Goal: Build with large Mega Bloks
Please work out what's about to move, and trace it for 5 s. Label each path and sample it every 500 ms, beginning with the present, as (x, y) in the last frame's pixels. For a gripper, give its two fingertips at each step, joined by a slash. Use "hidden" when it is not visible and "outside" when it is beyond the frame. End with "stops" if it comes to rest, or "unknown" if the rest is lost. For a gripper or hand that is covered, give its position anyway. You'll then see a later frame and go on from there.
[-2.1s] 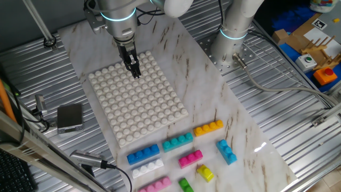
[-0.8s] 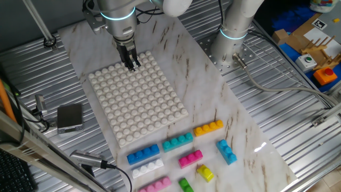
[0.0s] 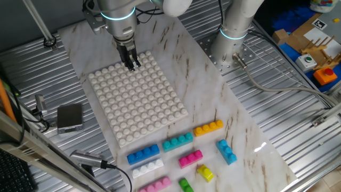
gripper: (132, 71)/(132, 71) (132, 71)/(132, 71) (132, 71)/(132, 71) (132, 71)/(132, 71) (132, 71)/(132, 71) (132, 71)/(132, 71) (132, 71)/(132, 71) (132, 71)/(132, 71) (132, 71)/(132, 71) (129, 67)/(129, 67) (119, 58)/(119, 58)

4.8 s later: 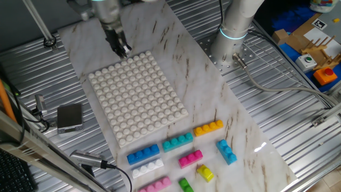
gripper: (121, 59)/(121, 59) (119, 57)/(119, 57) (119, 57)/(119, 57) (121, 60)/(121, 60) (128, 68)/(128, 68) (131, 73)/(131, 73) (131, 73)/(131, 73) (131, 74)/(131, 74) (138, 86)/(138, 86) (143, 99)/(143, 99) (144, 99)/(144, 99)

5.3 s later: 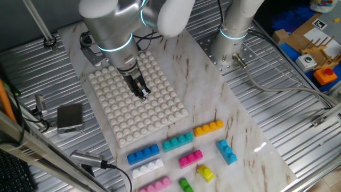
gripper: (143, 99)/(143, 99) (143, 99)/(143, 99) (144, 99)/(144, 99) (154, 108)/(154, 108) (166, 121)/(166, 121) (168, 121)/(168, 121) (167, 121)/(167, 121) (168, 120)/(168, 120) (168, 124)/(168, 124) (169, 128)/(168, 127) (169, 136)/(167, 133)

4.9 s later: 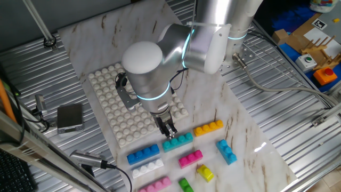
gripper: (170, 136)/(167, 132) (170, 140)/(167, 136) (174, 144)/(169, 136) (174, 143)/(169, 136) (174, 144)/(169, 136) (173, 142)/(170, 138) (174, 142)/(171, 138) (174, 145)/(169, 136) (173, 146)/(169, 138) (177, 146)/(172, 138) (178, 147)/(173, 139)

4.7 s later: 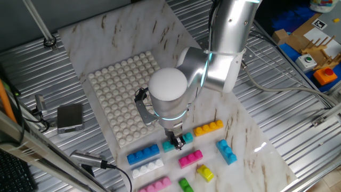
teal four-stud block: (177, 142) (177, 142) (175, 142) (173, 141) (171, 140) (171, 139) (171, 139) (171, 139) (171, 139) (171, 139) (169, 133)
gripper: (177, 146)/(173, 138) (178, 147)/(173, 139) (177, 146)/(173, 141) (175, 143)/(172, 138) (170, 144)/(166, 138) (170, 143)/(167, 137) (170, 143)/(166, 138) (170, 143)/(167, 137) (170, 143)/(167, 138) (170, 143)/(167, 137) (169, 139)/(165, 133)

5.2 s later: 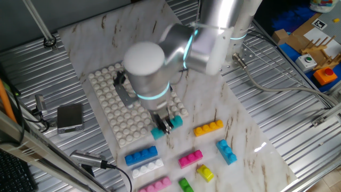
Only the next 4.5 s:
teal four-stud block: (167, 127) (155, 115) (147, 107) (145, 105) (145, 105) (143, 103) (139, 100) (138, 100) stops
gripper: (165, 130)/(162, 125) (152, 117)/(148, 112) (143, 109)/(139, 105) (144, 108)/(140, 103) (144, 107)/(140, 103) (142, 107)/(139, 102) (136, 102)/(134, 97) (135, 102)/(132, 98) stops

